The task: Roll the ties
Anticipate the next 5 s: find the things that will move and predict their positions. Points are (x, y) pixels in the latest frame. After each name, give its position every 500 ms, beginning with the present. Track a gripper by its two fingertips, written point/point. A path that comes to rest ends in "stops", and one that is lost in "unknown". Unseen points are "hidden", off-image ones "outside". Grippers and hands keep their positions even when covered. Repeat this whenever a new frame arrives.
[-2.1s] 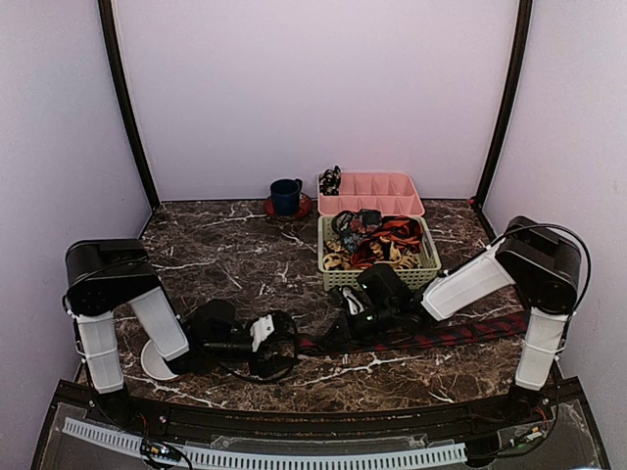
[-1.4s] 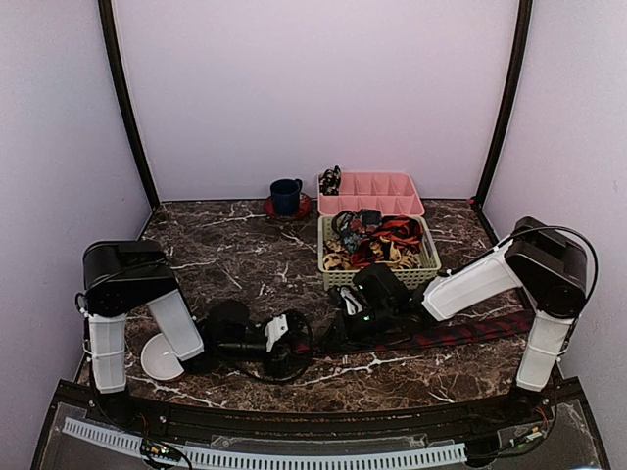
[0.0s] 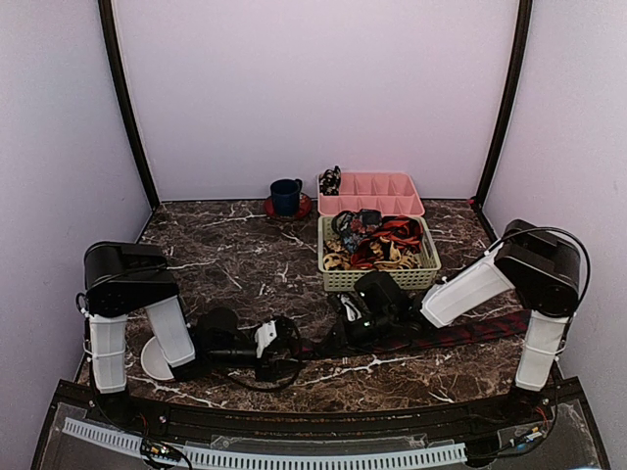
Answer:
left gripper: (301, 342)/(301, 357) (302, 342)/(302, 358) (312, 342)/(312, 357) (313, 342)/(313, 357) (314, 342)/(314, 357) (306, 337)/(309, 366) (299, 336)/(304, 370) (298, 338)/(304, 367) (313, 341)/(314, 360) (323, 342)/(323, 358) (326, 343)/(326, 358)
right gripper: (317, 346)/(321, 352) (317, 346)/(321, 352) (319, 346)/(323, 352) (320, 340)/(327, 351) (318, 340)/(324, 348) (319, 343)/(323, 350) (324, 345)/(328, 351) (328, 346)/(332, 352) (328, 346)/(332, 352) (330, 345)/(335, 352) (334, 335)/(348, 350)

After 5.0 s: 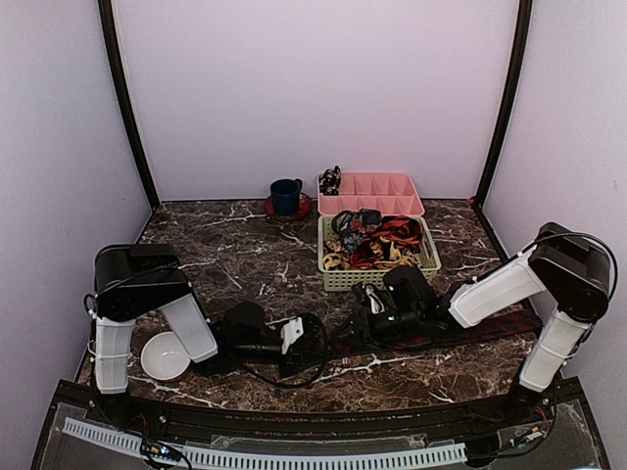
left gripper: (326, 343)/(326, 358) (328, 343)/(328, 358) (328, 342)/(328, 359) (321, 337)/(324, 368) (320, 336)/(326, 374) (323, 338)/(327, 369) (326, 340)/(328, 364) (329, 343)/(329, 358) (327, 343)/(327, 358) stops
right gripper: (334, 335)/(348, 350) (325, 331)/(333, 344) (326, 333)/(332, 344) (330, 342)/(334, 349) (339, 344)/(343, 350) (337, 341)/(342, 348) (333, 337)/(339, 345) (329, 333)/(337, 343) (330, 335)/(336, 343) (335, 342)/(340, 348) (336, 340)/(346, 350)

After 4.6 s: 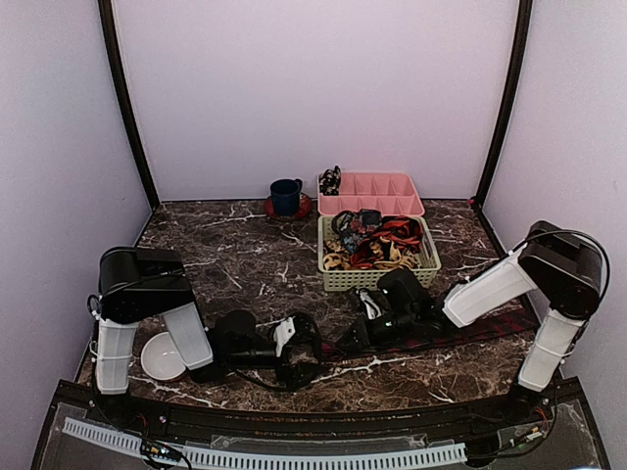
left gripper: (319, 335)/(326, 368) (324, 342)/(325, 362) (323, 344)/(323, 361) (323, 344)/(323, 361) (321, 343)/(321, 364) (316, 342)/(317, 368) (315, 342)/(316, 368) (320, 343)/(320, 363) (329, 342)/(329, 360) stops

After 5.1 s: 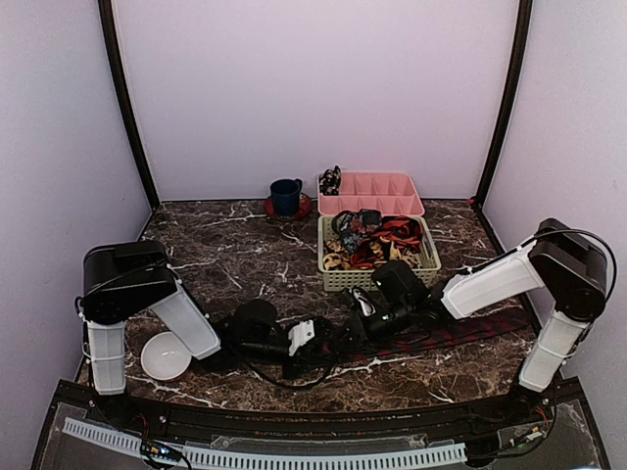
left gripper: (333, 341)/(333, 359) (314, 338)/(318, 370) (325, 341)/(328, 366) (331, 344)/(331, 362) (332, 342)/(332, 361) (319, 339)/(322, 373) (329, 338)/(331, 367) (339, 338)/(339, 361) (344, 337)/(344, 358) (341, 337)/(342, 362) (330, 337)/(334, 371)
right gripper: (336, 338)/(343, 348) (340, 348)/(345, 354) (341, 350)/(346, 355) (341, 346)/(349, 355) (332, 338)/(342, 350) (340, 346)/(345, 352) (342, 345)/(348, 352) (345, 344)/(351, 352) (344, 338)/(353, 349) (345, 340)/(352, 349) (353, 346)/(358, 353)

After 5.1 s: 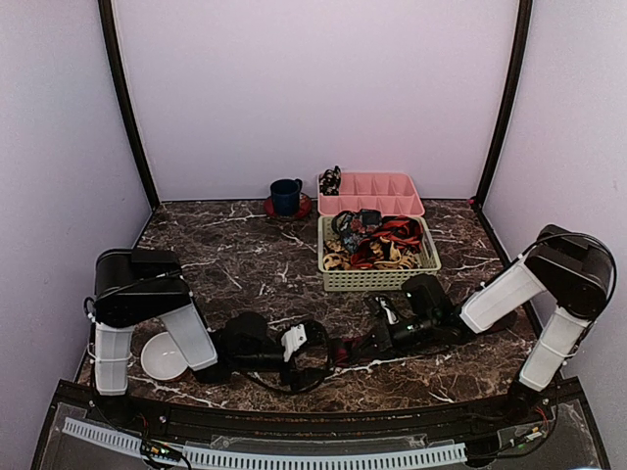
red and navy striped tie: (423, 334) (422, 334) (416, 335) (414, 335) (414, 335) (413, 335) stops
left gripper: (328, 337)/(332, 373) (340, 339)/(341, 364) (338, 340)/(339, 360) (332, 339)/(334, 367) (331, 337)/(334, 372) (336, 335)/(340, 363) (339, 339)/(340, 361) (343, 338)/(343, 360) (343, 338)/(343, 360) (339, 337)/(340, 363) (329, 336)/(331, 373)
right gripper: (355, 348)/(360, 353) (356, 344)/(363, 352) (345, 341)/(355, 352) (342, 343)/(350, 351) (347, 344)/(352, 350) (350, 341)/(356, 348) (348, 333)/(359, 345) (345, 335)/(354, 348) (344, 336)/(352, 348) (342, 340)/(348, 348) (340, 342)/(345, 349)

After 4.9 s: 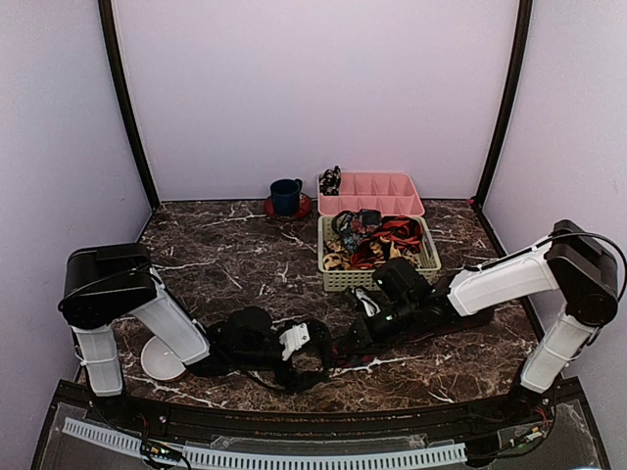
red and navy striped tie: (409, 335) (407, 334) (404, 333) (398, 335) stops
left gripper: (326, 338)/(329, 376) (338, 327)/(338, 363) (342, 331)/(343, 360) (335, 335)/(339, 364) (340, 336)/(343, 369) (342, 335)/(344, 358) (331, 337)/(335, 364) (314, 340)/(320, 373) (324, 338)/(330, 366) (321, 343)/(323, 366) (328, 341)/(329, 364)

